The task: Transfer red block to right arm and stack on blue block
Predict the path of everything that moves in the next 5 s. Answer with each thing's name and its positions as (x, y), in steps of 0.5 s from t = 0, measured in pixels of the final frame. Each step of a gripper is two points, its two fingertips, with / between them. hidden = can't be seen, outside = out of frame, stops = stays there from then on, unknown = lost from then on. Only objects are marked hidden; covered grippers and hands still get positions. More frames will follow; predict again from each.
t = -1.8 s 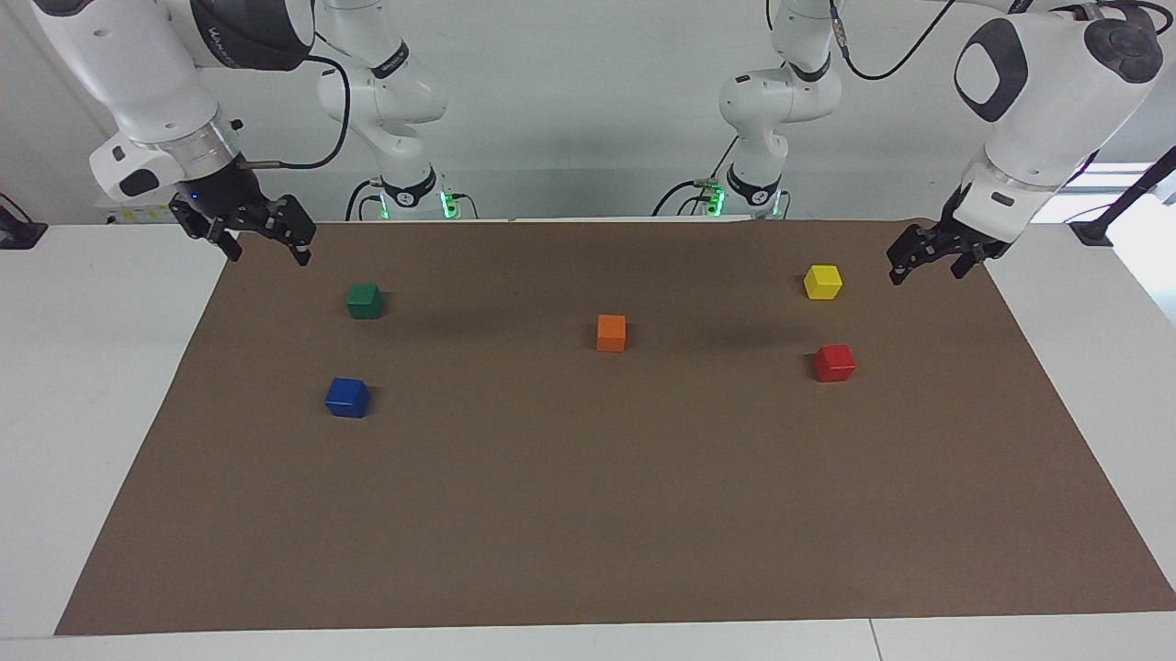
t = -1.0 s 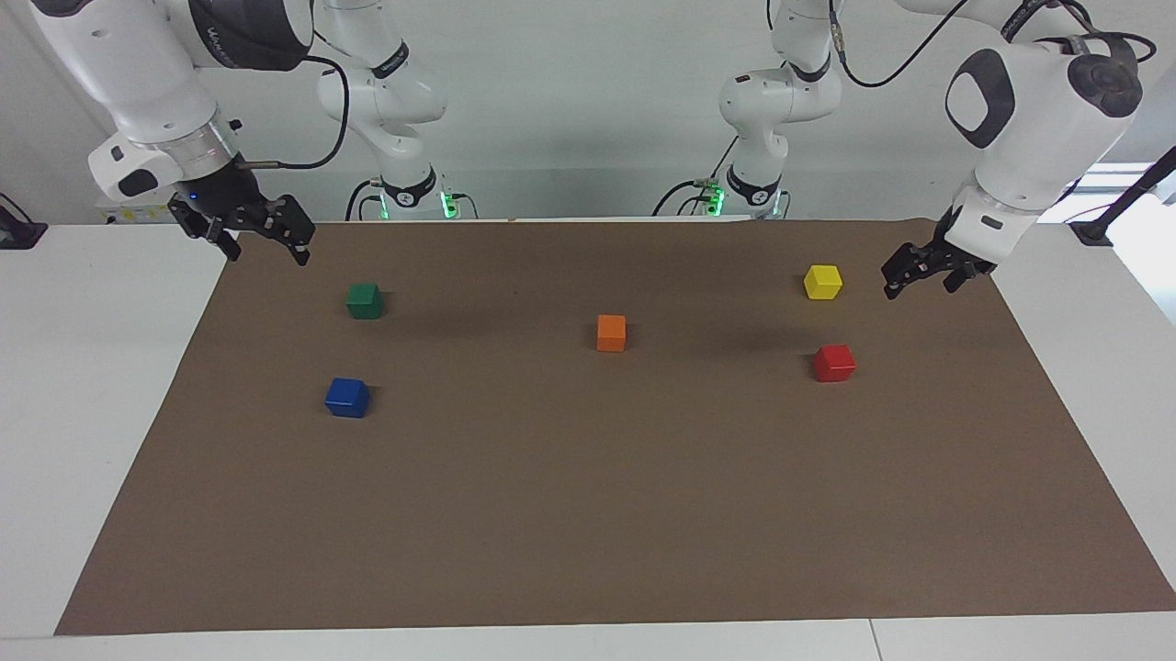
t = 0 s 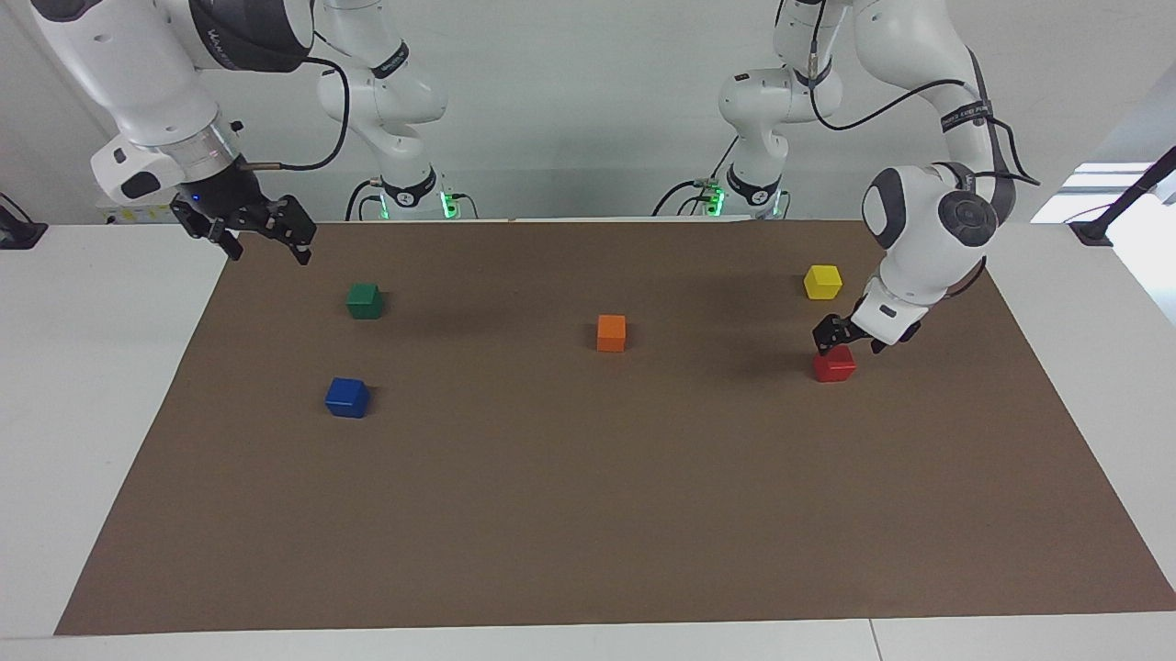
red block: (834, 364) (834, 364) (834, 364) (837, 362) (834, 349) (766, 325) (699, 301) (654, 280) (602, 260) (564, 253) (540, 255)
robot's left gripper: (822, 354)/(872, 351) (811, 359)/(858, 357) (807, 364)/(852, 362) (816, 367)/(843, 365) (818, 353)/(841, 345) (745, 338)/(756, 320) (686, 319)/(685, 296) (643, 296)/(636, 270) (594, 278)/(586, 251) (560, 268)/(552, 241) (527, 270)/(517, 246)
robot's right gripper: (239, 254)/(303, 259) (239, 254)/(303, 259) (240, 254)/(304, 259) (240, 254)/(304, 259) (247, 257)/(310, 259) (314, 293)/(359, 272) (388, 301)/(403, 264) (437, 280)/(424, 239) (451, 291)/(418, 258) (480, 298)/(443, 268) (511, 294)/(475, 264)

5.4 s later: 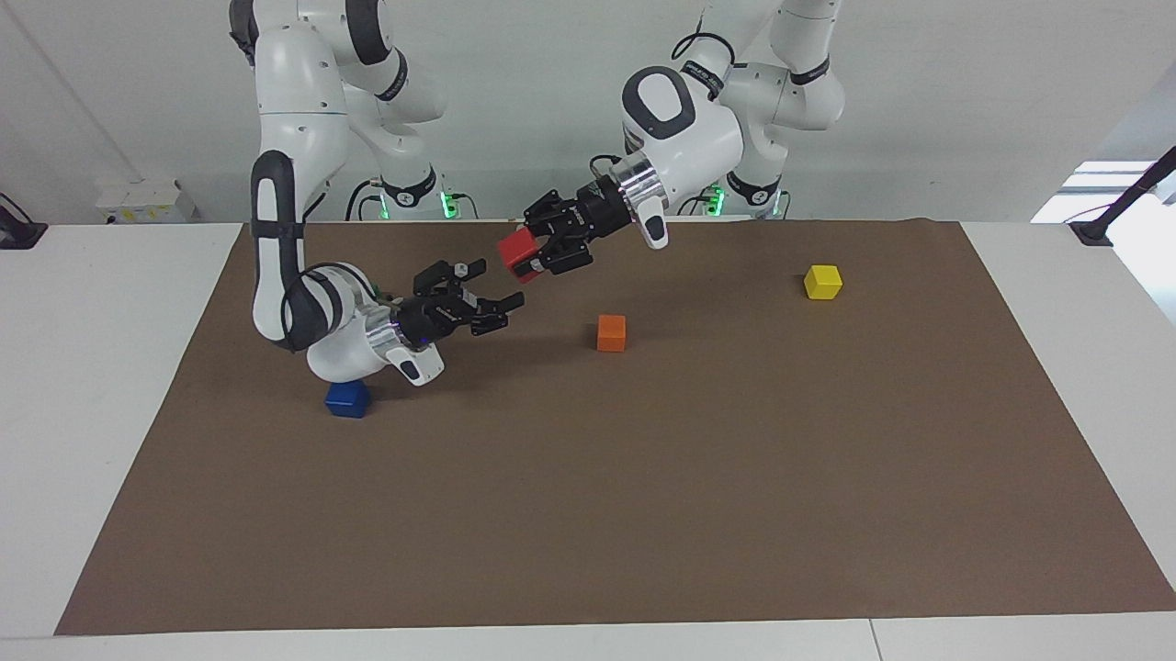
red block: (522, 253) (526, 260) (526, 277) (526, 288) (527, 293) (527, 296) (529, 303) (533, 308) (530, 312) (497, 302) (409, 301)
robot's left gripper: (514, 269)/(504, 245) (519, 275)/(507, 252) (520, 298)/(509, 274) (522, 303)/(509, 279) (521, 312)/(509, 288) (522, 313)/(509, 290) (533, 322)/(512, 282) (565, 333)/(539, 293) (640, 334)/(606, 295) (695, 353)/(662, 314) (727, 359)/(712, 323)
robot's right gripper: (522, 297)/(487, 266) (529, 303)/(495, 272) (542, 306)/(511, 276) (542, 309)/(512, 280) (543, 306)/(523, 286) (544, 307)/(526, 289) (545, 314)/(529, 297) (547, 317)/(531, 299) (545, 327)/(532, 308) (515, 314)/(510, 292) (404, 316)/(416, 297)

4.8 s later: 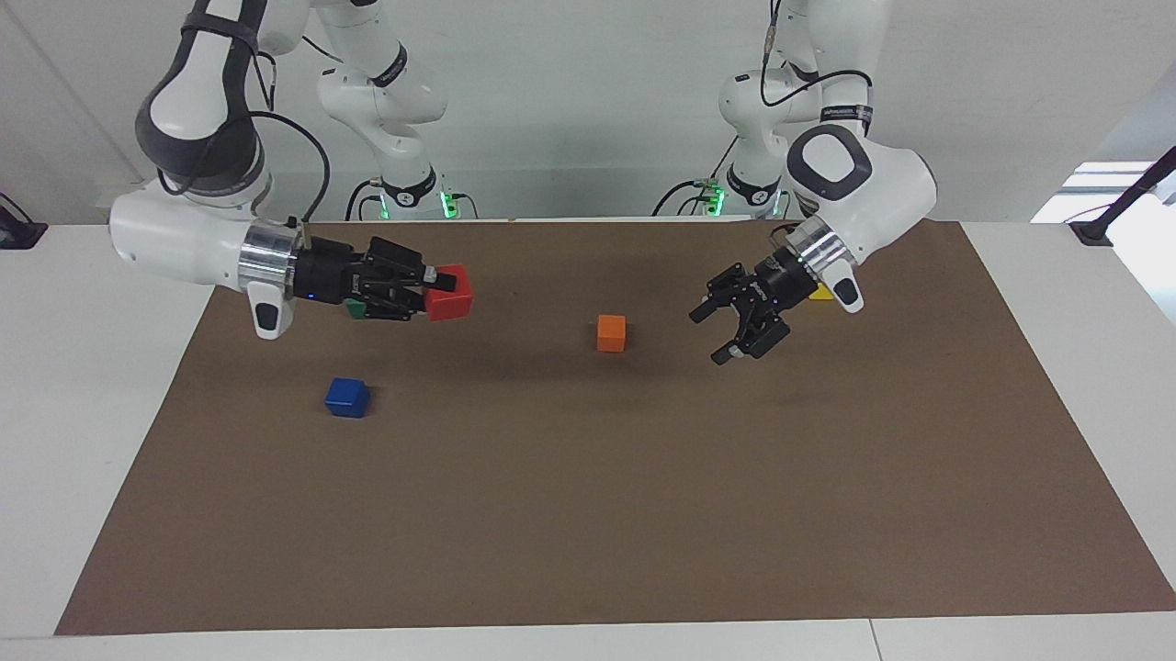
red block: (447, 292) (332, 320) (296, 355) (313, 384) (341, 372) (337, 375) stops
robot's left gripper: (716, 360)/(695, 322) (734, 346)/(748, 323) (768, 340)/(809, 328) (851, 332)/(898, 324) (882, 275)/(936, 267) (875, 269)/(927, 255) (878, 253)/(931, 240) (881, 257)/(934, 245) (875, 258)/(928, 247) (878, 270)/(932, 259) (870, 271)/(925, 261)
robot's right gripper: (448, 308)/(455, 287) (316, 331)/(344, 320) (276, 355)/(311, 356) (297, 391)/(330, 393) (330, 375)/(360, 378) (323, 378)/(352, 381) stops

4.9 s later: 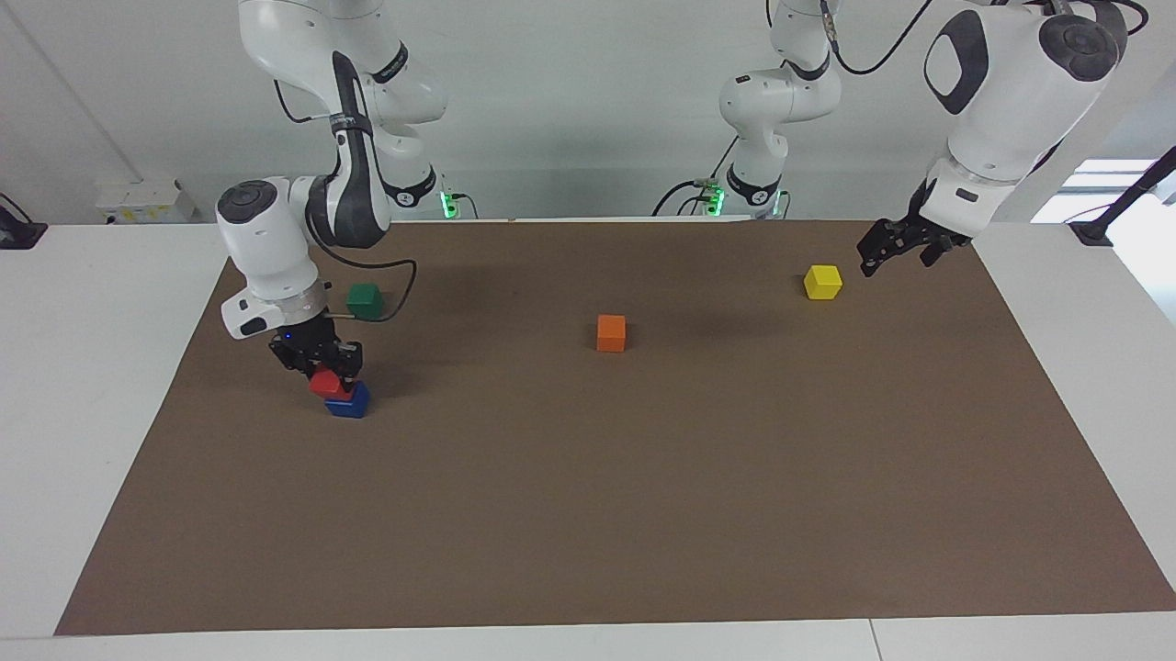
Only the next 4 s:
robot's right gripper: (318, 384)/(347, 388) (318, 385)/(346, 389) (314, 384)/(352, 390) (306, 376)/(355, 383) (281, 335)/(337, 342) (278, 270)/(338, 270) (261, 266)/(323, 268) (254, 268)/(317, 271) (247, 269)/(311, 272)

